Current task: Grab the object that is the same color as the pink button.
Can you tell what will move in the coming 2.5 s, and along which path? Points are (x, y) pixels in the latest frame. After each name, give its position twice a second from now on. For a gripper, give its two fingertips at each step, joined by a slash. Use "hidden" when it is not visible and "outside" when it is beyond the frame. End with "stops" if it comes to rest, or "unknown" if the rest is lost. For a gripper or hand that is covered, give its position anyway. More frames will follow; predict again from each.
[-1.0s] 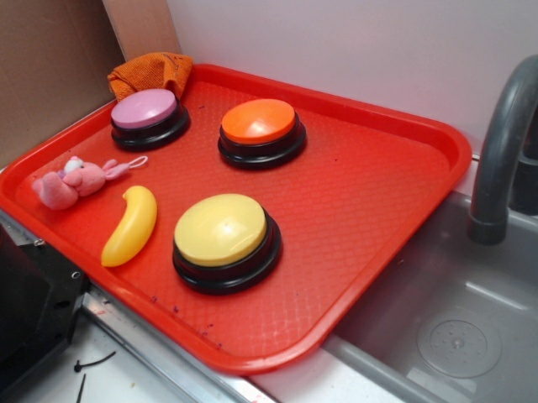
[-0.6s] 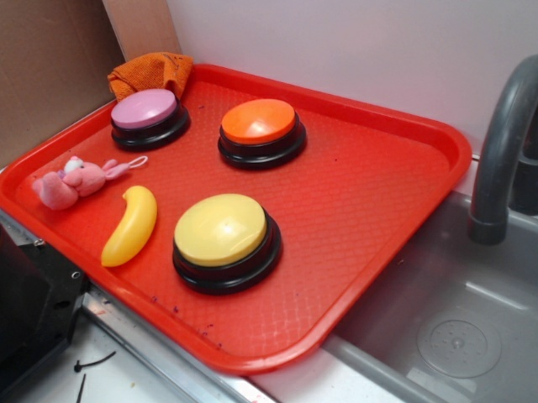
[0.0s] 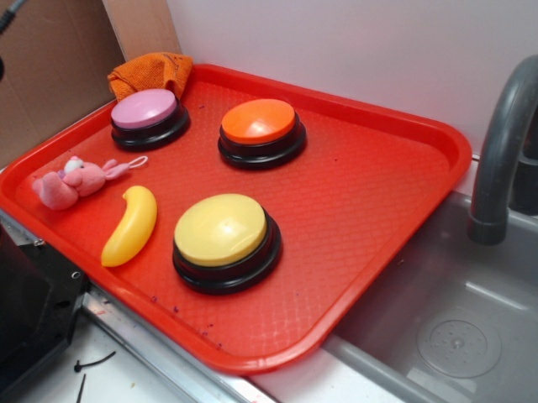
pink plush bunny: (77, 181) (77, 181) (77, 181) (69, 181) (66, 162) (76, 112)
robot's right gripper: outside (0, 115)/(32, 136) (42, 162)/(74, 182) (54, 185)/(79, 200) (63, 184)/(79, 194) (69, 123)/(88, 129)

